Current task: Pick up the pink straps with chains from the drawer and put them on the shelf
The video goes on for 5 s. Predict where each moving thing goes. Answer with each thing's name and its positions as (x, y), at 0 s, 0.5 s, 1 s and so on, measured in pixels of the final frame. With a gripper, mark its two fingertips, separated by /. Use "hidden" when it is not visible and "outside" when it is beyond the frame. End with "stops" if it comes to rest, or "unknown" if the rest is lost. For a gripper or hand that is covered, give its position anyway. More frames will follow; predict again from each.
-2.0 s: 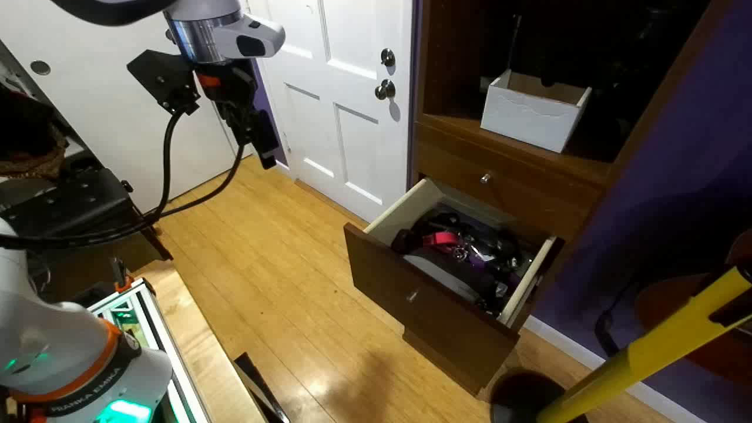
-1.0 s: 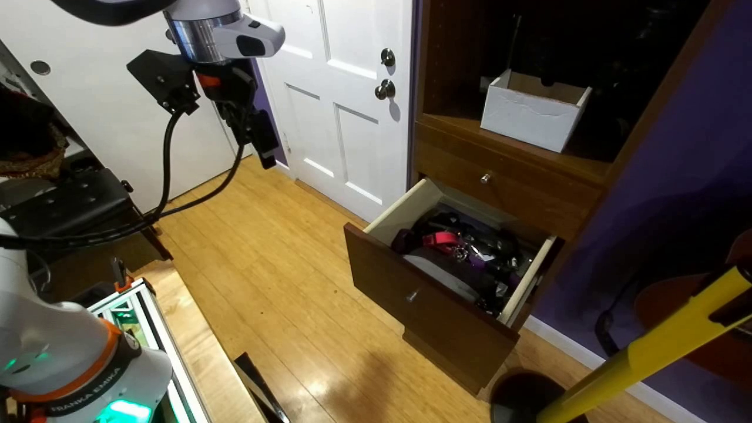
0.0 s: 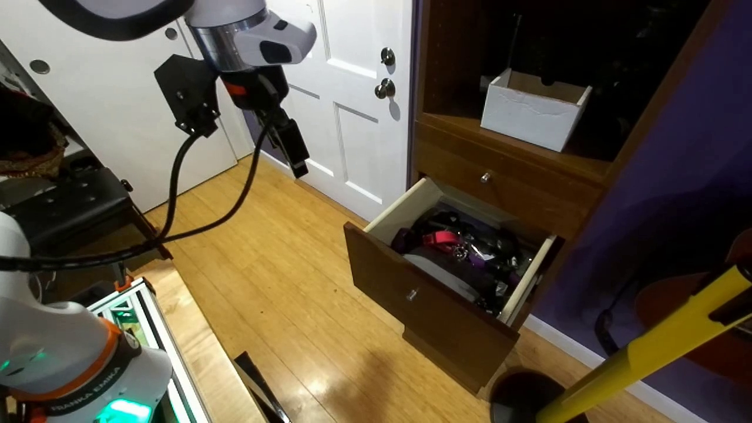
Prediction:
gripper: (303, 176)/(280, 150) (353, 207)/(330, 173) (393, 213)/(369, 183) (417, 222)/(393, 194) (418, 219)/(393, 191) (414, 221)/(391, 193) (418, 226)/(401, 198) (432, 239)/(417, 210) (444, 249)/(431, 221) (448, 253)/(436, 225) (445, 251)/(438, 233)

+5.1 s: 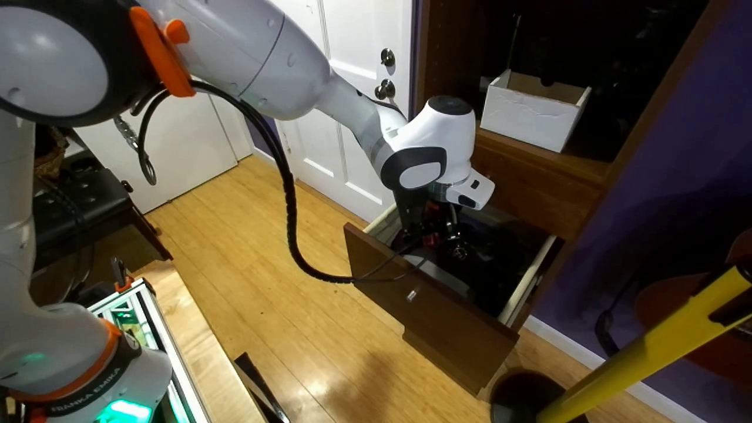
pink strap with chain: (447, 243) (447, 240) (446, 229) (444, 212) (451, 193) (459, 178) (457, 169) (478, 109) (484, 39) (484, 34) (472, 37)
gripper: (445, 251)/(438, 235) (451, 247)/(450, 245) (459, 231)/(458, 229) (453, 215)/(452, 213) (462, 186)/(461, 184) (466, 153)/(465, 151) (467, 152)/(466, 151) (497, 83)/(496, 82) outside outside outside

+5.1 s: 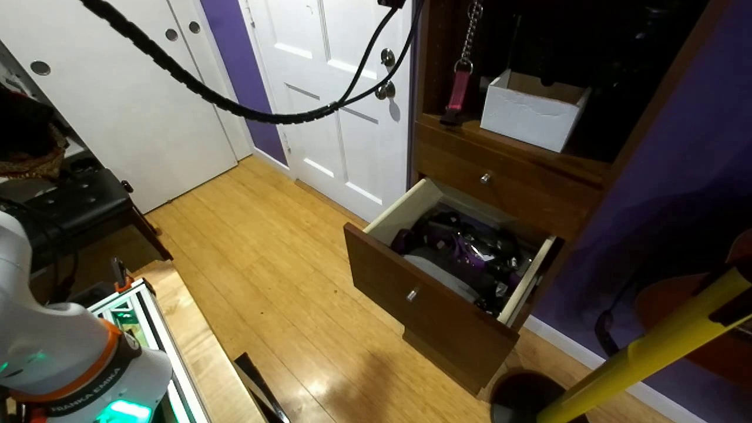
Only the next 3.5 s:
pink strap with chain: (468, 38) (471, 62) (468, 78) (464, 90) (462, 99) (462, 106) stops
gripper: outside (499, 5)/(498, 3) (498, 40)/(496, 37) (495, 73)/(494, 71) (484, 87)/(483, 84) (489, 93)/(477, 72) (495, 85)/(470, 58) (486, 70)/(457, 47)

